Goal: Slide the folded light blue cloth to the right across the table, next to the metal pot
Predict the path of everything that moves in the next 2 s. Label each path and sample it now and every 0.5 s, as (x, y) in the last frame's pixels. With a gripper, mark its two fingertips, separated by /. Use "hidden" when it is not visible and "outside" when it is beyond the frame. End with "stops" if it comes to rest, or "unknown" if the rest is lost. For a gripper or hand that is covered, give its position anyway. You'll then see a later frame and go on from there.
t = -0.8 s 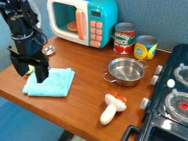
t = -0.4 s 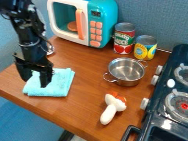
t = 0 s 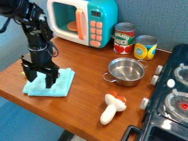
folded light blue cloth: (49, 82) (50, 81) (60, 77) (73, 73) (83, 70)
black robot gripper: (31, 82)/(48, 88) (33, 83)/(49, 89) (44, 81)/(59, 86) (57, 76)/(73, 81) (68, 73)/(83, 77)

